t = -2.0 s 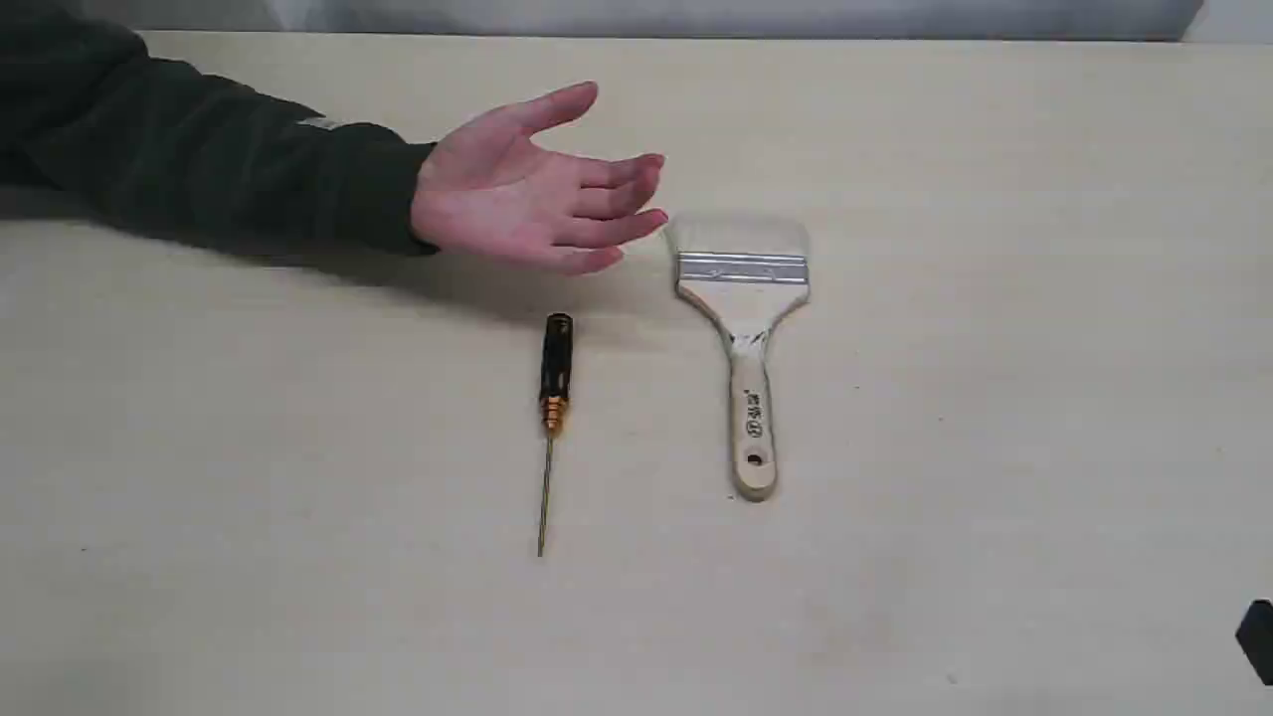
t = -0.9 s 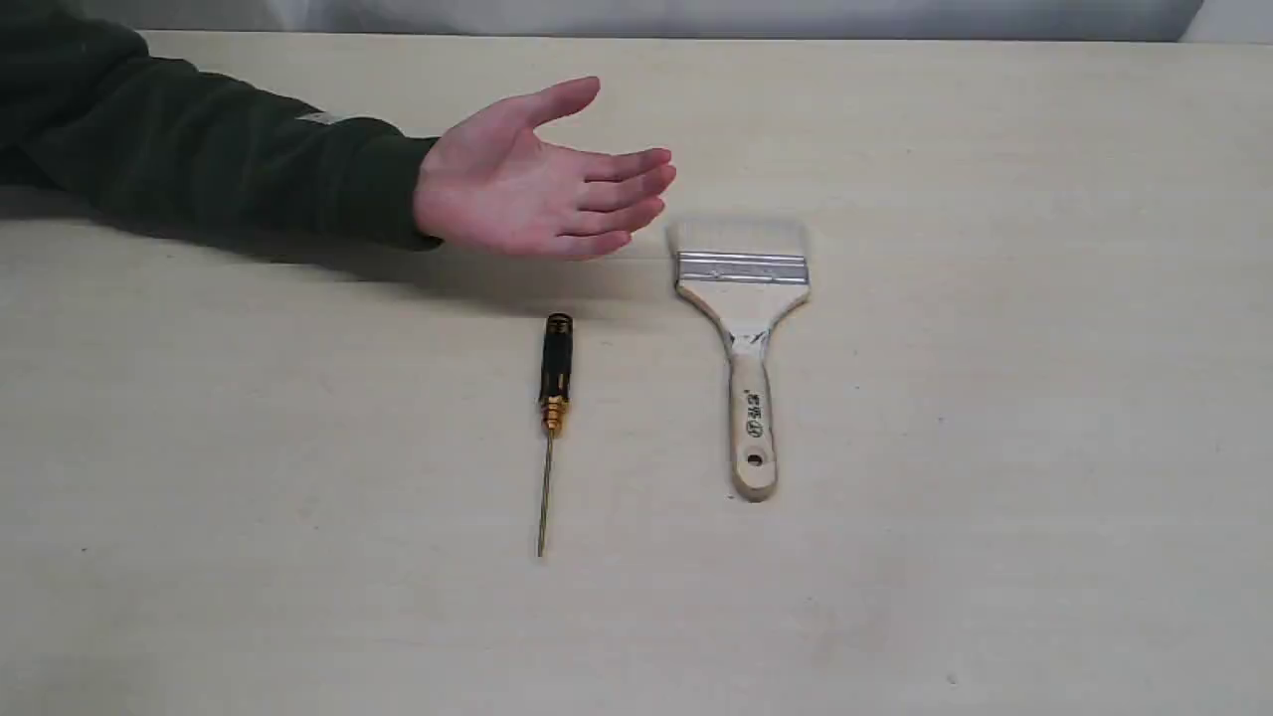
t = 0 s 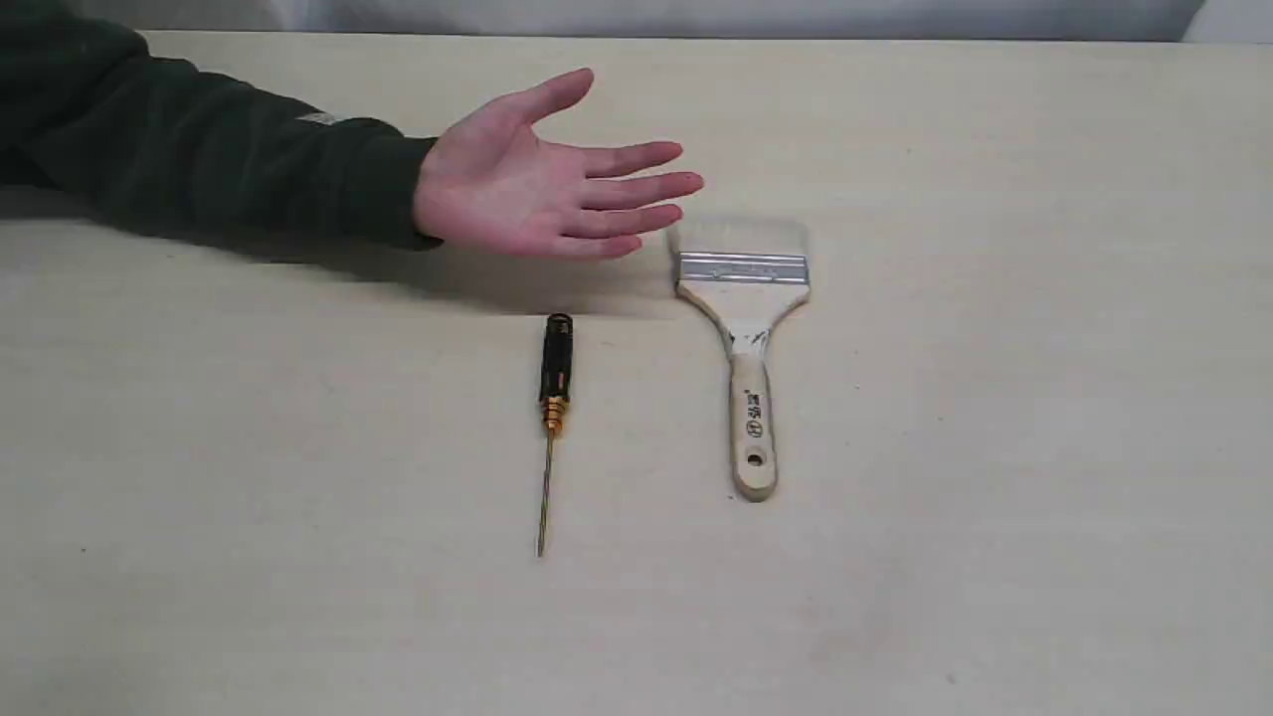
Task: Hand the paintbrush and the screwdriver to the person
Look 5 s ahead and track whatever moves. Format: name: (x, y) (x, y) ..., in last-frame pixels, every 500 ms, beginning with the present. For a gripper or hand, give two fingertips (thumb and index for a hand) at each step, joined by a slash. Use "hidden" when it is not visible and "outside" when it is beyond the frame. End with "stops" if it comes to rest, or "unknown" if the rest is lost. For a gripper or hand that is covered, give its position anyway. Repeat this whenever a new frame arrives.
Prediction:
wide wooden paintbrush: (746, 342) (746, 342) (746, 342) (746, 342) (746, 342) (746, 342) (746, 342) (745, 341) (763, 338) (812, 338) (829, 284)
person's hand: (589, 76)/(678, 149) (591, 74)/(680, 143) (583, 54)/(676, 117) (583, 6)/(684, 62) (583, 10)/(682, 66) (583, 18)/(682, 76) (586, 34)/(682, 99) (587, 41)/(683, 105) (589, 43)/(684, 109) stops
robot's right gripper: outside outside outside outside (824, 132)/(896, 105) (747, 268)/(827, 246) (712, 345)/(794, 328) (697, 364)/(783, 351) (711, 356)/(763, 347) (808, 363)/(852, 342) (808, 346)/(855, 327)

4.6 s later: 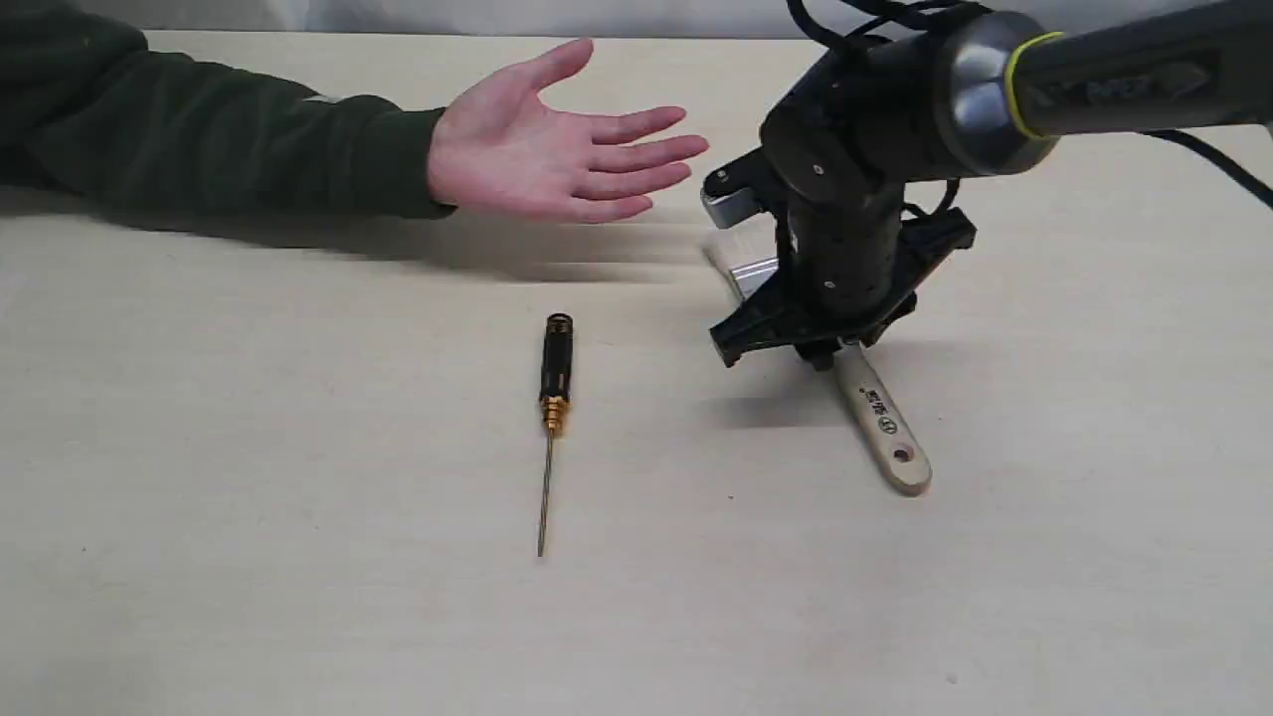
wide wooden paintbrush: (821, 338) (831, 271) (827, 167) (757, 74) (628, 57) (540, 48) (493, 29) (446, 10) (54, 322) (6, 412) (6, 412)
person's hand: (589, 46)/(682, 113) (589, 49)/(685, 118) (589, 50)/(686, 123) (586, 43)/(687, 124) (582, 42)/(688, 124) (550, 34)/(644, 96) (499, 17)/(571, 48) (448, 0)/(497, 0) outside outside (537, 16)/(607, 45)
robot's right gripper: (816, 367)/(859, 345) (811, 323)/(858, 305) (826, 195)/(881, 180) (730, 80)/(784, 68) (622, 60)/(670, 49) (576, 155)/(618, 141) (547, 76)/(637, 52) (546, 145)/(646, 109) (504, 263)/(583, 222) (486, 342)/(564, 303) (502, 361)/(592, 332)

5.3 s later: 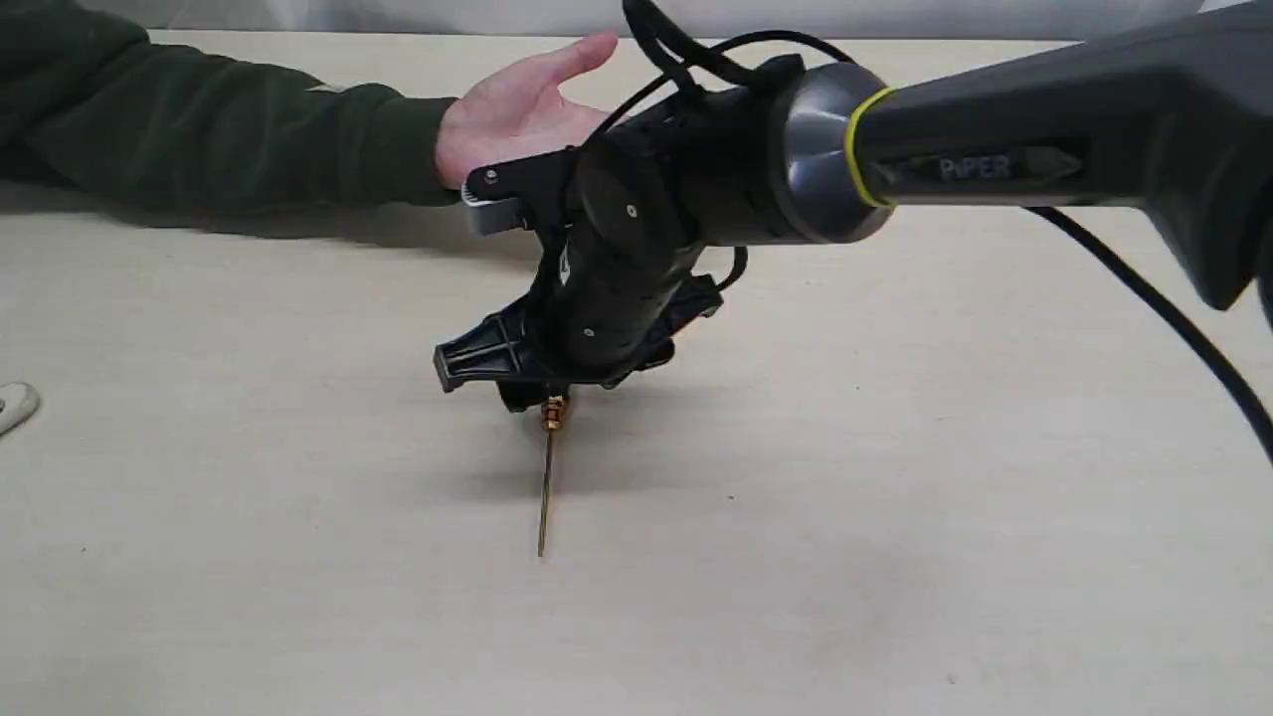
black and gold screwdriver: (553, 416) (564, 410) (596, 393) (607, 363) (591, 258) (575, 153) (561, 131) (579, 155) (571, 167) hidden hidden
person's hand: (613, 40)/(686, 111) (614, 45)/(692, 120) (613, 44)/(692, 122) (610, 47)/(692, 124) (596, 50)/(689, 130) (582, 54)/(687, 135) (577, 58)/(684, 133) (579, 66)/(676, 127) (600, 84)/(623, 151) outside outside
robot's right gripper: (503, 401)/(592, 376) (532, 404)/(597, 387) (575, 389)/(614, 377) (584, 382)/(613, 371) (548, 293)/(580, 281) (509, 84)/(545, 75) (528, 122)/(559, 115) (560, 126)/(632, 113) (617, 15)/outside (778, 77)/(808, 72) (1055, 155)/(1074, 153)

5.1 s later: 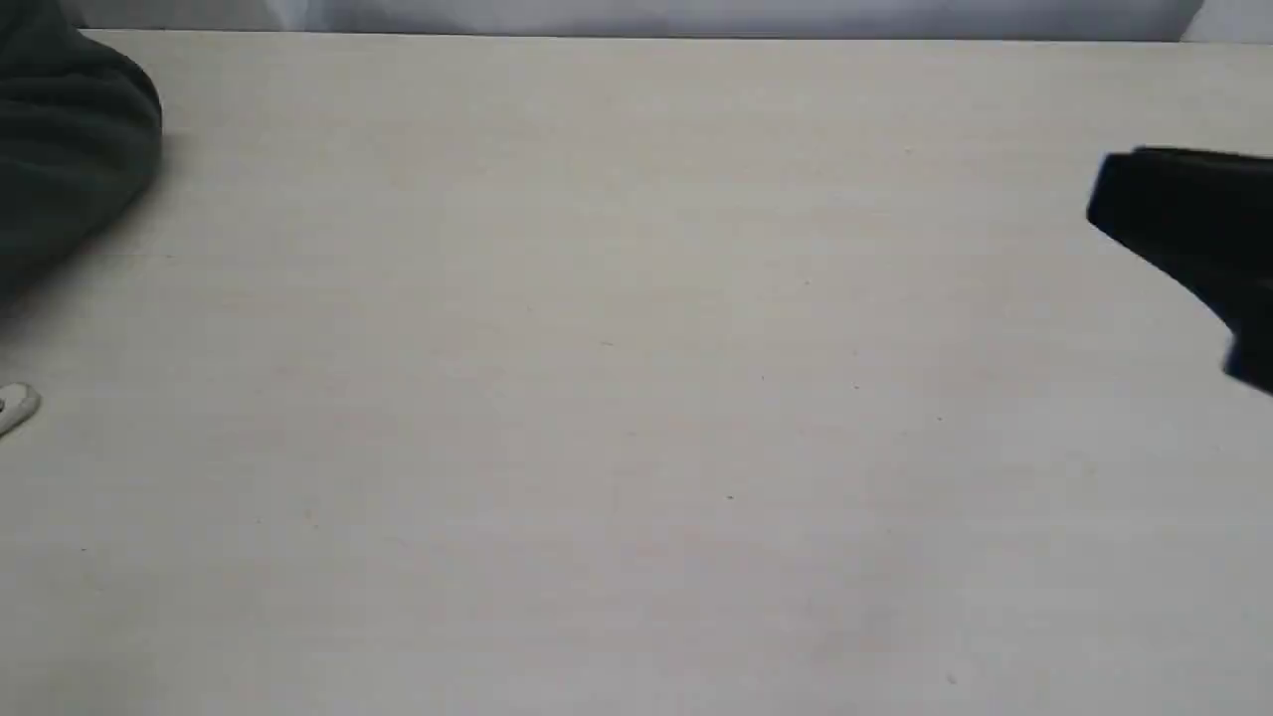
wide wooden paintbrush: (6, 412) (4, 386) (2, 366) hidden hidden hidden hidden hidden hidden hidden hidden
robot's right gripper: (1111, 201)/(1129, 199) outside (1229, 398)/(1241, 391) (1196, 419)/(1215, 406) (1171, 443)/(1189, 430) (1166, 447)/(1185, 434) (1179, 439)/(1200, 424) outside outside outside outside

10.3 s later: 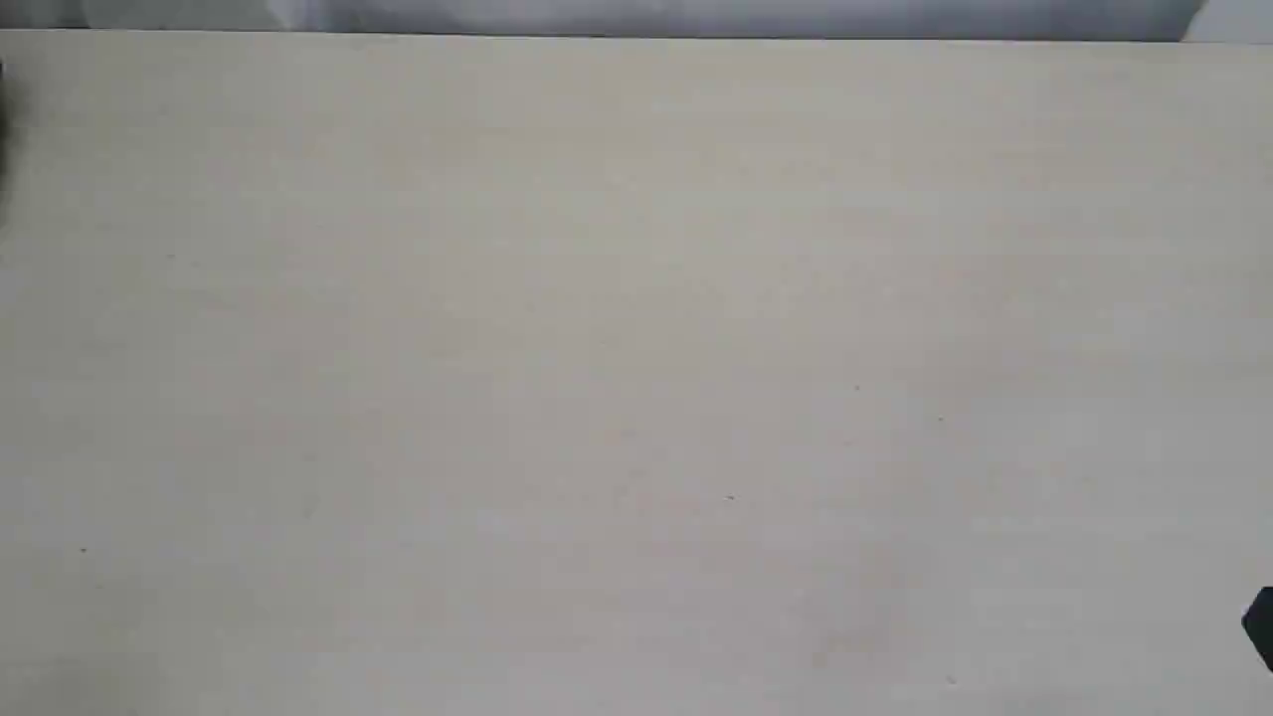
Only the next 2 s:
wide wooden paintbrush: hidden hidden (154, 488) (391, 456) (627, 424)
person's hand: outside outside (81, 453)/(135, 484) (274, 440)/(329, 462) (467, 428)/(522, 440)

